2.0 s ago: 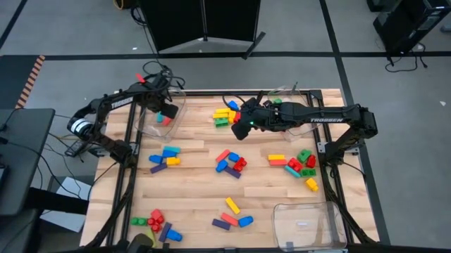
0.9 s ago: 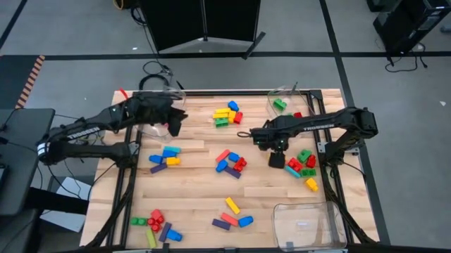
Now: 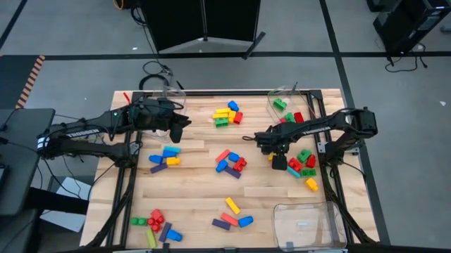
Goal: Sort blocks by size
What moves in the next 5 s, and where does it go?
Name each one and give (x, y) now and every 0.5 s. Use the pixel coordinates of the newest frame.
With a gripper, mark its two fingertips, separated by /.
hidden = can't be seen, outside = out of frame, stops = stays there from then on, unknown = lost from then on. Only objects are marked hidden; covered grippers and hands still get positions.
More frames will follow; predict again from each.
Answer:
yellow wooden bar: (276, 157) hidden (277, 156) (255, 139) (233, 122) (228, 115) (227, 111) stops
robot's left gripper: (189, 119)/(192, 122) (191, 117)/(193, 120) (191, 117)/(193, 120) (191, 116)/(193, 119) (196, 103)/(198, 106) (210, 102)/(212, 103) (220, 106)/(221, 106) (222, 106)/(225, 107) (226, 103)/(229, 104) stops
robot's right gripper: (278, 159)/(279, 150) (279, 161)/(280, 152) (278, 159)/(278, 155) (261, 154)/(262, 150) (234, 131)/(236, 126) (225, 116)/(228, 112) stops

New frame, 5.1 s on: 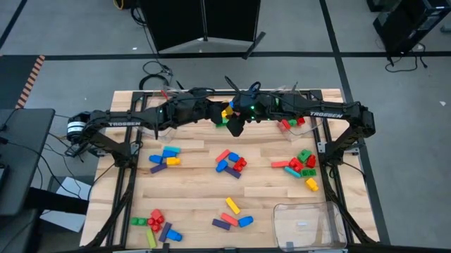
yellow wooden bar: (228, 110) hidden (163, 104) (163, 111) (164, 120) (165, 120) (165, 119) (165, 119) hidden (165, 119) (165, 119)
salmon red wooden bar: hidden (168, 119) (168, 119) (170, 118) (175, 113) (179, 110) stops
robot's left gripper: (227, 102)/(228, 103) (208, 95)/(210, 96) (167, 92)/(169, 93) (166, 101)/(168, 102) (165, 113)/(168, 114) (165, 112)/(170, 114) (163, 102)/(168, 104) (170, 104)/(175, 107) (181, 129)/(185, 133) (189, 151)/(193, 157) (184, 163)/(184, 170)
robot's right gripper: (226, 118)/(231, 111) (239, 117)/(246, 109) (240, 120)/(247, 114) (240, 116)/(248, 111) (239, 117)/(248, 112) (239, 118)/(247, 112) (240, 120)/(248, 114) (244, 131)/(251, 124) (246, 149)/(251, 142) (256, 152)/(259, 143) (258, 152)/(261, 144)

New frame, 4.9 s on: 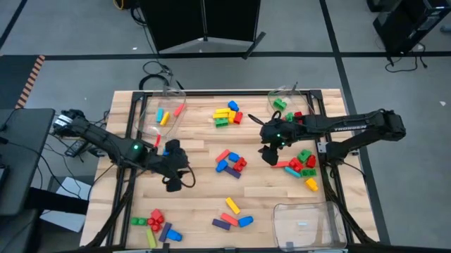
small yellow toy brick: hidden (173, 161) hidden hidden hidden (178, 166) (177, 166) (177, 166) (177, 166) (186, 163) (202, 158)
robot's left gripper: (188, 164)/(188, 171) (170, 159)/(172, 166) (170, 159)/(171, 165) (170, 158)/(171, 164) (171, 160)/(172, 170) (172, 164)/(173, 174) (174, 161)/(174, 171) (174, 162)/(174, 172) (173, 164)/(174, 171) (178, 166)/(179, 171) (202, 159)/(202, 165)
robot's right gripper: (259, 152)/(261, 144) (256, 151)/(259, 143) (252, 149)/(256, 141) (252, 148)/(256, 142) (252, 148)/(256, 141) (252, 148)/(256, 141) (252, 148)/(256, 141) (252, 148)/(256, 141) stops

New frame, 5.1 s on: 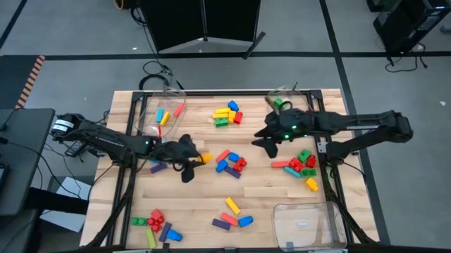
small yellow toy brick: (205, 157) (213, 135) (228, 135) (244, 136) (248, 134) (257, 132) (276, 139) (287, 154) hidden hidden hidden
robot's left gripper: (206, 157)/(207, 162) (217, 135)/(218, 141) (239, 135)/(240, 141) (250, 136)/(251, 143) (249, 135)/(251, 142) (249, 130)/(251, 142) (227, 130)/(230, 141) (202, 135)/(206, 146) (193, 146)/(195, 156) (195, 152)/(197, 162) (195, 155)/(196, 164)
robot's right gripper: (252, 143)/(254, 136) (244, 135)/(244, 125) (236, 142)/(236, 125) (236, 141)/(236, 128) (236, 141)/(236, 133) (243, 132)/(243, 125) (266, 147)/(267, 140) (281, 176)/(286, 171) (295, 211)/(301, 209) (292, 223)/(299, 221) (289, 223)/(296, 220)

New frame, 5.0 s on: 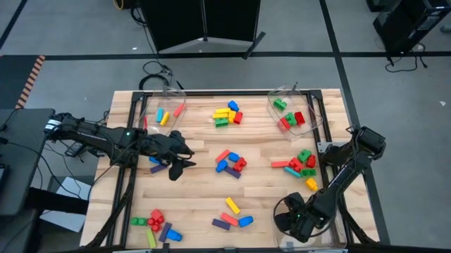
green toy brick: (221, 122) (221, 122) (221, 122) (221, 122) (221, 122) (221, 122) (221, 122) (223, 124) (227, 128) (232, 133) (233, 134)
robot's left gripper: (195, 155)/(196, 164) (194, 154)/(196, 164) (194, 154)/(195, 164) (196, 153)/(197, 163) (201, 151)/(202, 161) (201, 139)/(205, 154) (199, 114)/(208, 126) (212, 104)/(220, 115) (217, 118)/(219, 132) (215, 122)/(216, 134) (222, 121)/(223, 132)
robot's right gripper: (289, 223)/(296, 221) (290, 227)/(297, 224) (299, 227)/(307, 224) (290, 199)/(296, 195) (289, 176)/(294, 171) (293, 164)/(296, 160) (296, 155)/(299, 150) (293, 146)/(296, 143) (290, 142)/(294, 140) stops

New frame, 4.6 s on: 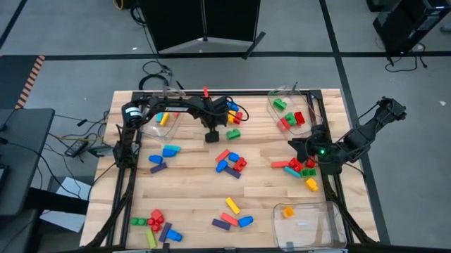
green toy brick: (233, 134) (233, 134) (233, 134) (234, 134) (234, 134) (239, 132) (251, 125) (262, 119) (270, 117) (274, 116) (277, 111)
robot's left gripper: (215, 125)/(216, 136) (225, 123)/(225, 134) (229, 126)/(231, 138) (230, 129)/(233, 140) (230, 132)/(232, 137) (233, 133)/(233, 134) (239, 140)/(239, 140) (262, 123)/(262, 123) (272, 120)/(272, 120) (275, 117)/(275, 117) (276, 115)/(276, 115)
robot's right gripper: (288, 142)/(292, 140) (287, 144)/(291, 141) (287, 145)/(291, 142) (287, 145)/(291, 143) (286, 146)/(290, 143) (286, 145)/(290, 143) (286, 141)/(289, 139) (283, 130)/(289, 128) (275, 117)/(282, 109) (271, 114)/(275, 106) (267, 111)/(270, 106)

